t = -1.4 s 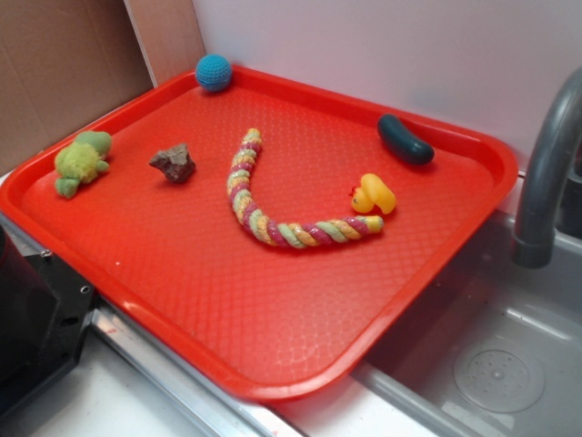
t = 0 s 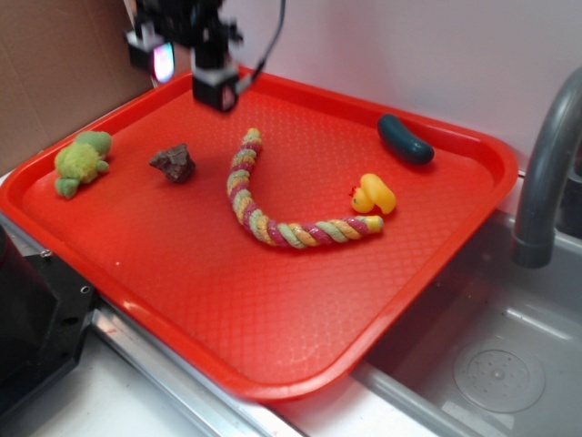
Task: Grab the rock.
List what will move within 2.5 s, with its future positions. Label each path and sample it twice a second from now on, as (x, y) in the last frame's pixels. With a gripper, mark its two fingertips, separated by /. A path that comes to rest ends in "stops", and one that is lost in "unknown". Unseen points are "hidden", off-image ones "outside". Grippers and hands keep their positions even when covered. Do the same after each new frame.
brown rock: (173, 163) (173, 163) (173, 163) (165, 163) (158, 150) (154, 119)
robot's right gripper: (159, 68)/(211, 92) (155, 120)/(204, 148) (152, 131)/(200, 159) (151, 149)/(198, 174) (148, 155)/(181, 170) (143, 130)/(176, 145)

